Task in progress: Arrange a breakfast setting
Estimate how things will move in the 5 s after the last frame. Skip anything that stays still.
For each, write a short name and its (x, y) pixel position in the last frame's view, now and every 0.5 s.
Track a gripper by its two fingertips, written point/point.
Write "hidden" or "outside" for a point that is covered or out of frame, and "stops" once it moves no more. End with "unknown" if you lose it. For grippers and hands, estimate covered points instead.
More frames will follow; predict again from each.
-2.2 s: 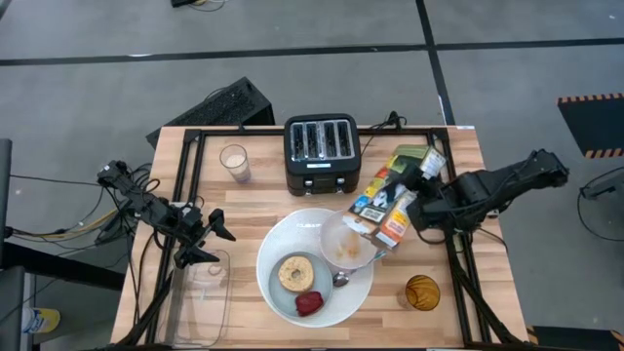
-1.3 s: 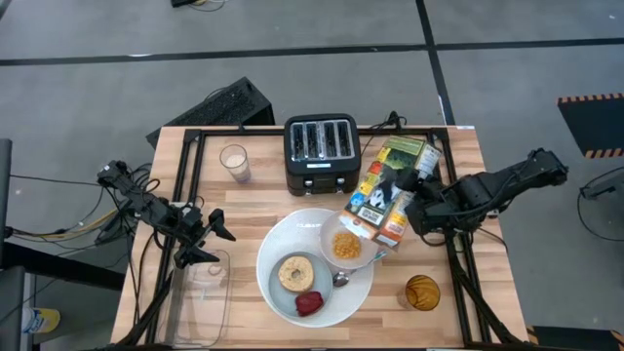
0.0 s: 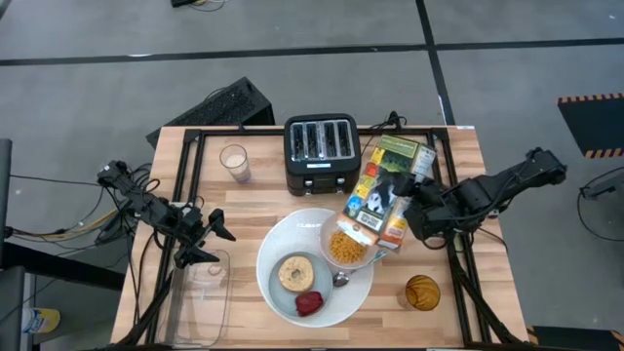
cereal box: (388, 191) (389, 193) (394, 197) (397, 193) (404, 159) (421, 123) (425, 125) (420, 136) (415, 146) (408, 151) (406, 152)
robot's right gripper: (404, 175)/(394, 173) (405, 176)/(396, 171) (412, 186)/(404, 177) (416, 195)/(412, 182) (414, 178)/(419, 162) (418, 147)/(432, 139) (413, 151)/(428, 146) (408, 162)/(421, 159) (404, 169)/(417, 166) (396, 171)/(410, 170) (391, 171)/(410, 169)

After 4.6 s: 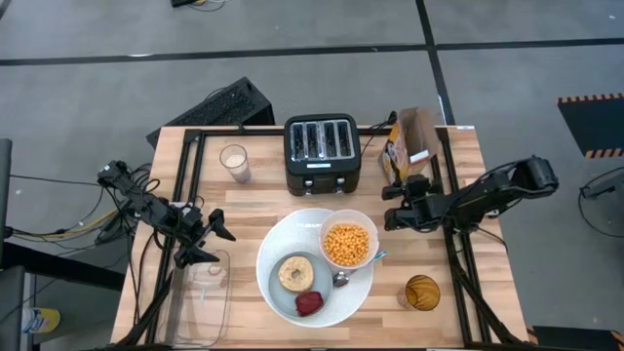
robot's right gripper: (394, 172)/(409, 170) (389, 172)/(411, 169) (388, 178)/(409, 171) (387, 191)/(404, 180) (383, 202)/(394, 190) (399, 206)/(397, 179) (416, 205)/(409, 176) (423, 224)/(410, 195) (410, 224)/(400, 197) (396, 217)/(393, 194) (394, 217)/(392, 194)

